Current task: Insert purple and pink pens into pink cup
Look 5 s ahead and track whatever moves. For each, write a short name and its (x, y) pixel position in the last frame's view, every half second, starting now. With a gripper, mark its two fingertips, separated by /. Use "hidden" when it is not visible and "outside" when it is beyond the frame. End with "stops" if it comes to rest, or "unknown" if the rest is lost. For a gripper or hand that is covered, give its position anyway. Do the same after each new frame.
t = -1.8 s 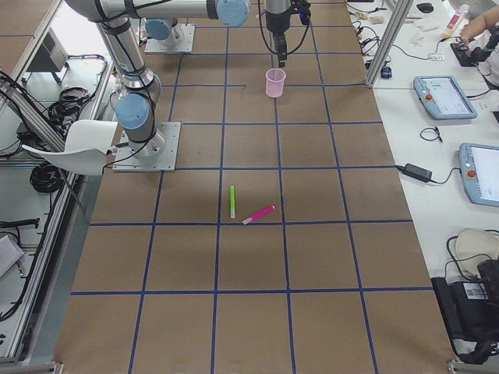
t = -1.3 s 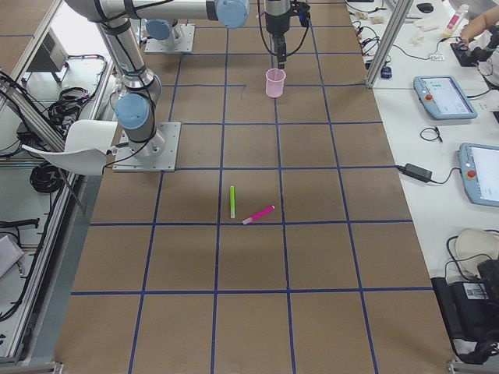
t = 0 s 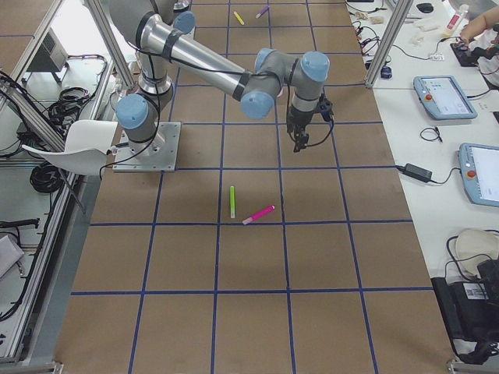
pink pen: (259, 215) (259, 215) (259, 215) (259, 215) (259, 215) (259, 215) (262, 215) (288, 163) (299, 121) (293, 95) (287, 69)
robot's left gripper: outside outside (267, 1)/outside (267, 9)/(254, 6) (266, 12)/(254, 10) (266, 14)/(256, 12) (262, 14)/(261, 14) (264, 9)/(263, 8) outside stops
robot's right gripper: (290, 132)/(296, 150) (272, 187)/(282, 207) (262, 202)/(274, 219) (264, 205)/(273, 216) (266, 204)/(273, 214) (267, 206)/(273, 213) (272, 207)/(274, 210) (301, 166)/(304, 169) (315, 85)/(318, 87) (304, 43)/(306, 45) (295, 45)/(297, 47)

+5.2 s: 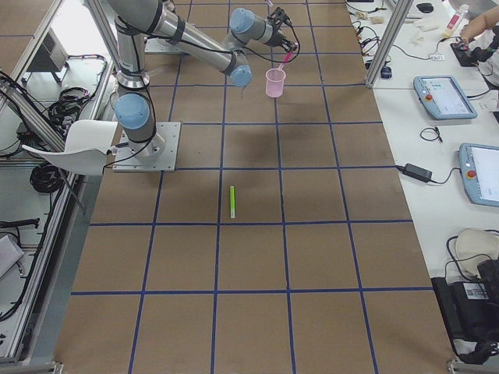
pink pen: (285, 62) (282, 68) (279, 74) (277, 80) stops
purple pen: hidden hidden hidden (257, 23) hidden hidden (274, 82) stops
robot's left gripper: outside (262, 9)/(263, 10) (260, 23)/(261, 24) (261, 29)/(262, 29) (266, 44)/(268, 45) (272, 65)/(274, 65) (270, 71)/(275, 72) (267, 64)/(283, 67) (274, 43)/(290, 44) (265, 13)/(273, 18) outside
robot's right gripper: (293, 46)/(295, 49) (287, 53)/(289, 55) (287, 58)/(289, 60) (291, 56)/(298, 67) (303, 69)/(310, 85) (294, 93)/(300, 109) (293, 95)/(298, 111) (296, 91)/(302, 106) (295, 77)/(300, 93) (276, 50)/(280, 66) (272, 54)/(275, 70)

